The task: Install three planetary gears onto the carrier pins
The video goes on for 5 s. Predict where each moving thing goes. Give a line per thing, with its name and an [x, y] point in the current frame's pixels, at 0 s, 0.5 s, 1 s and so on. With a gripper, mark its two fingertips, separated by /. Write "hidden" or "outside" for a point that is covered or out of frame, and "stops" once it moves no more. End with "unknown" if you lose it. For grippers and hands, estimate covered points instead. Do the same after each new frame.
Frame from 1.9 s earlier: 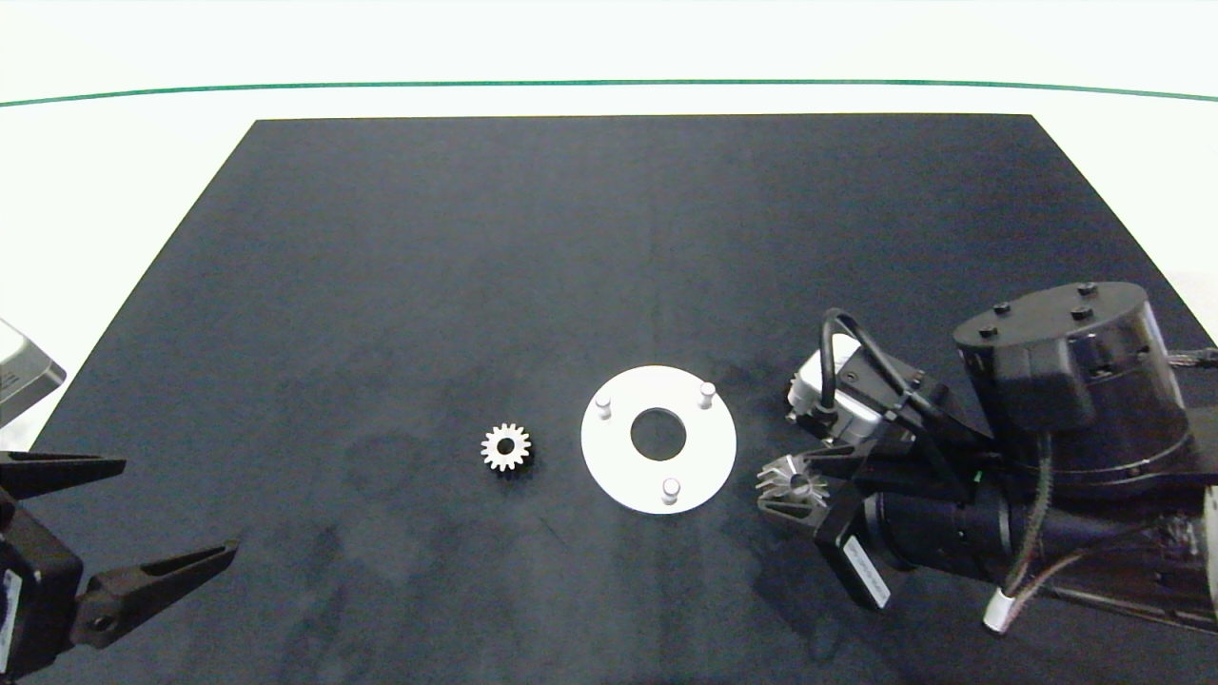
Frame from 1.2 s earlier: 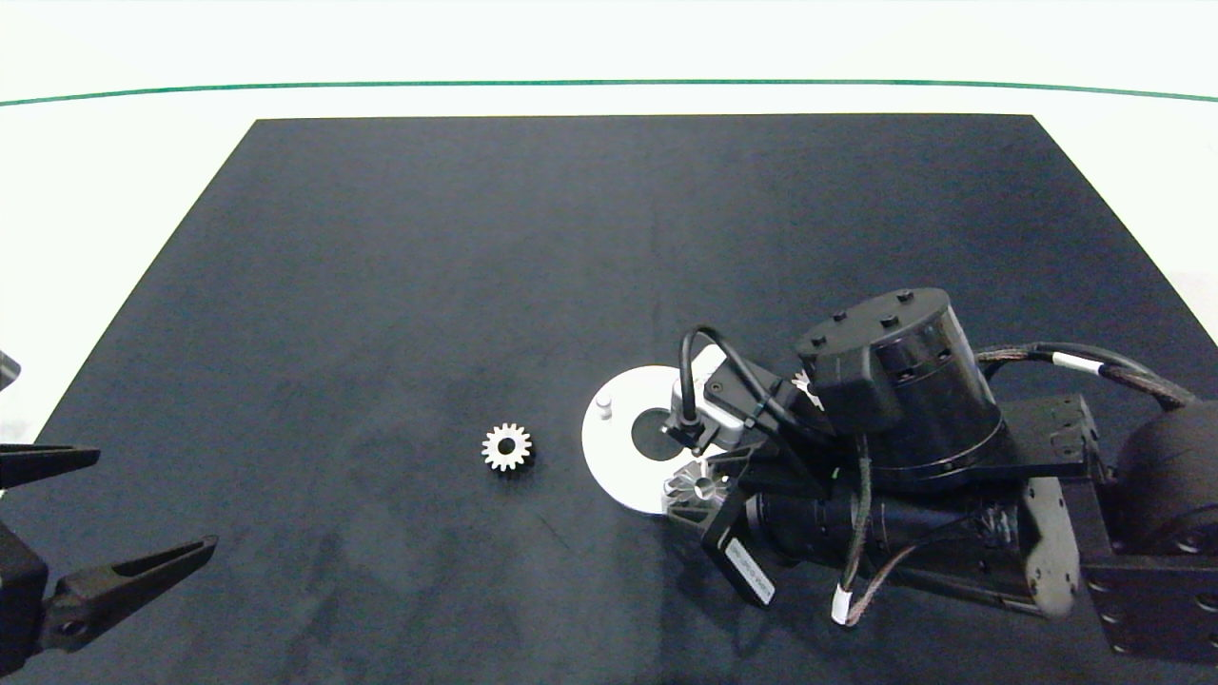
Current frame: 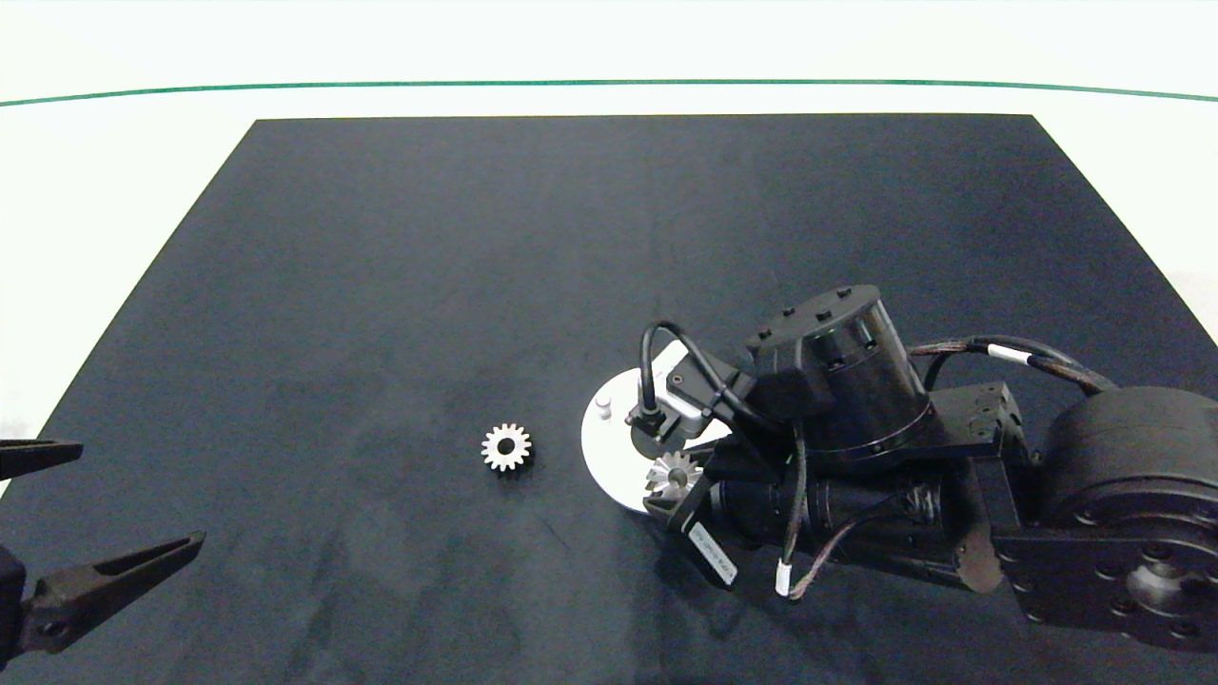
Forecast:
robot's right gripper: [671, 472]/[672, 471] [632, 522]/[704, 432] [633, 521]/[705, 432] [751, 440]/[832, 368] [808, 400]/[890, 346] [781, 410]/[856, 360] [779, 404]/[843, 363] [780, 399]/[832, 366] [787, 400]/[828, 374] [793, 397]/[823, 378] [800, 394]/[817, 383]

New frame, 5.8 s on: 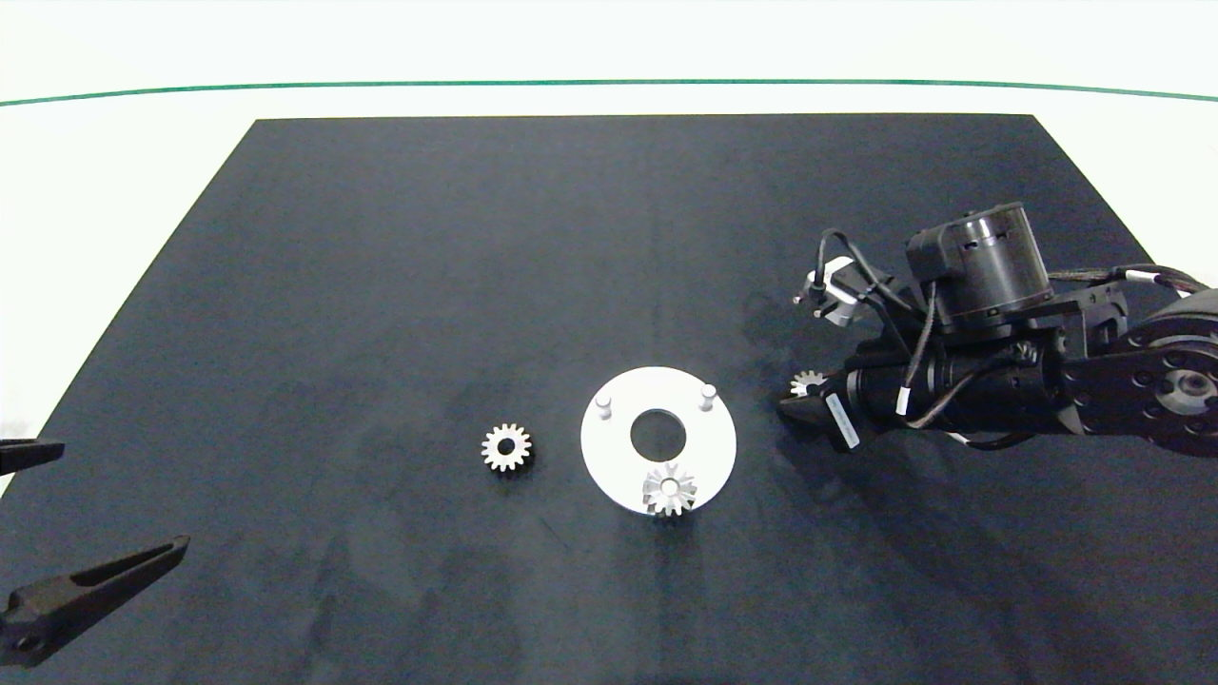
small silver gear: [811, 390] [769, 390] [728, 390] [701, 389] [705, 387] [708, 385] [710, 384] [708, 391] stops
robot's left gripper: [53, 454]/[182, 545] [47, 452]/[177, 544] [44, 451]/[175, 543] [38, 450]/[171, 543] [38, 451]/[171, 544] [38, 451]/[171, 544] [37, 451]/[170, 544] [38, 452]/[170, 545] [73, 453]/[198, 542] [222, 417]/[323, 490] [300, 450]/[385, 522]
robot's right gripper: [808, 390]/[810, 388] [797, 361]/[799, 359] [730, 371]/[733, 369] [702, 387]/[705, 385] [711, 378]/[713, 376] [711, 379]/[714, 377] [672, 411]/[748, 350] [673, 409]/[750, 349] [821, 396]/[915, 323] [1020, 466]/[1127, 381] [1039, 457]/[1150, 372]

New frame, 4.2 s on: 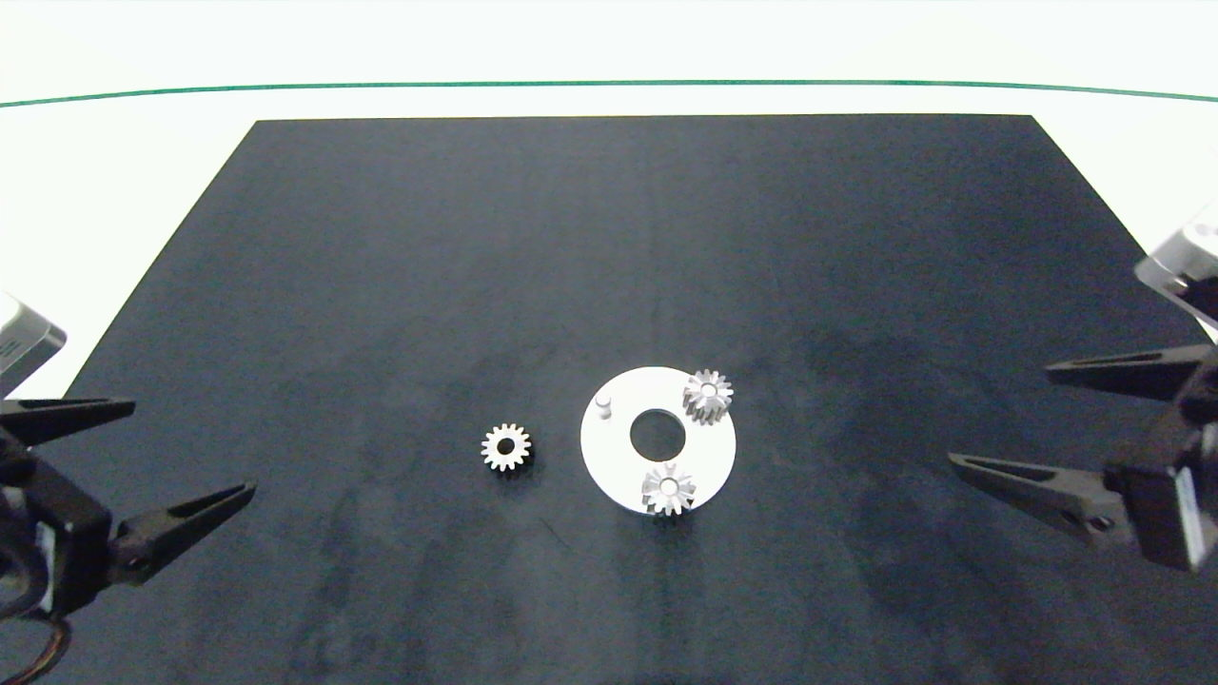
robot's left gripper: [128, 413]/[249, 490] [265, 437]/[356, 511] [335, 454]/[417, 526] [404, 427]/[486, 498] [441, 419]/[521, 485] [453, 419]/[530, 481] [460, 425]/[525, 477] [468, 432]/[520, 474] [480, 434]/[521, 467] [488, 440]/[516, 463] [493, 444]/[509, 457]
robot's right gripper: [952, 446]/[1052, 364] [1032, 463]/[1141, 377] [1041, 454]/[1154, 370] [1048, 446]/[1161, 364] [1044, 445]/[1157, 364] [1039, 446]/[1152, 366] [1036, 447]/[1148, 367] [1033, 448]/[1145, 368] stops

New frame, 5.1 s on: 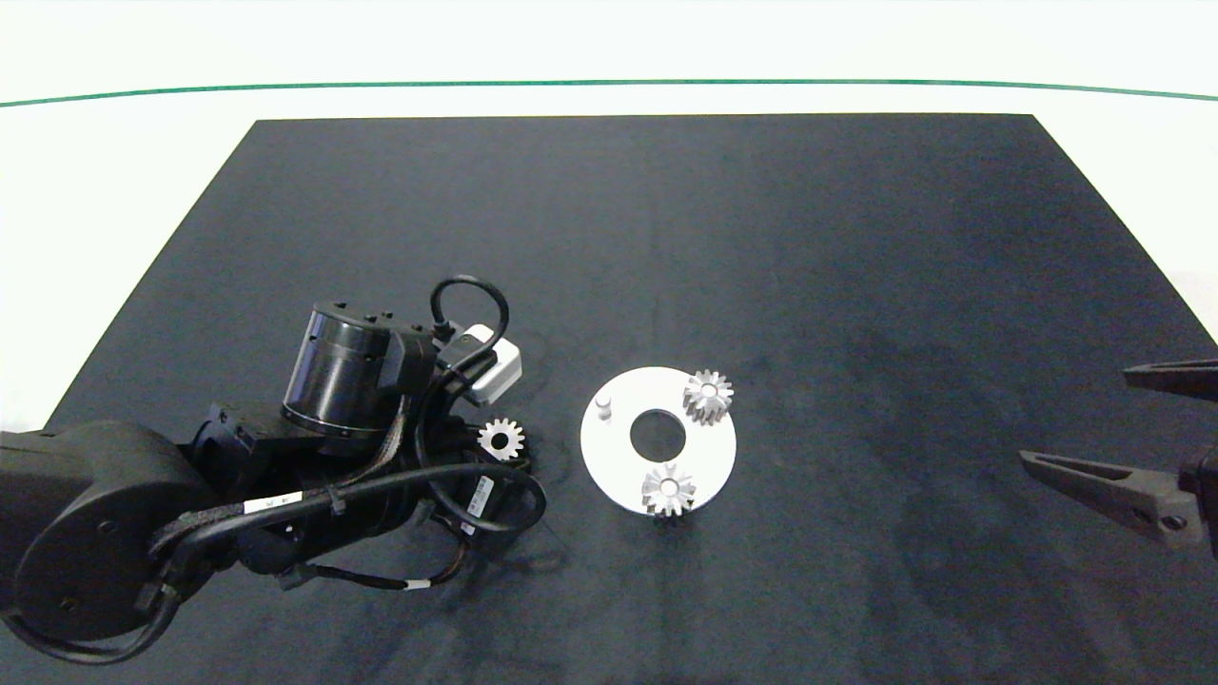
small silver gear: [502, 443] [501, 445] [503, 437] [521, 402] [564, 382] [604, 387] [607, 389] [606, 390] stops
robot's left gripper: [494, 446]/[508, 457] [498, 453]/[500, 455] [503, 451]/[503, 451] [520, 407]/[520, 407] [567, 385]/[567, 385] [601, 397]/[601, 397] [605, 398]/[605, 398] [604, 400]/[604, 400] [600, 401]/[600, 401] stops
robot's right gripper: [1029, 448]/[1139, 370] [1028, 448]/[1138, 370] [1028, 448]/[1138, 370] [1041, 440]/[1152, 361] [1084, 420]/[1201, 338] [1115, 410]/outside [1114, 414]/outside [1127, 390]/outside [1123, 398]/outside [1110, 420]/outside [1107, 422]/outside

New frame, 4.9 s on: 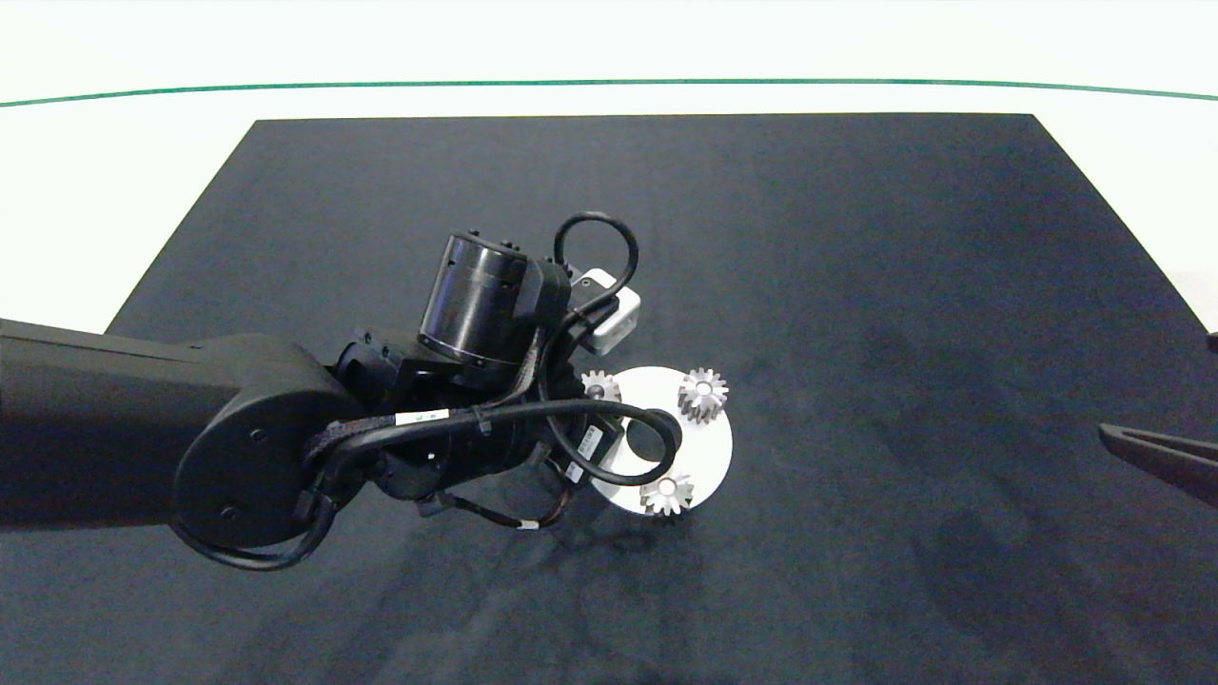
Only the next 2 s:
robot's left gripper: [594, 401]/[594, 401] [557, 366]/[634, 437] [555, 367]/[632, 438] [459, 352]/[542, 420] [86, 445]/[222, 525]
robot's right gripper: [1108, 422]/outside [1107, 422]/outside [1106, 423]/outside [1101, 428]/[1216, 341] [1136, 418]/outside

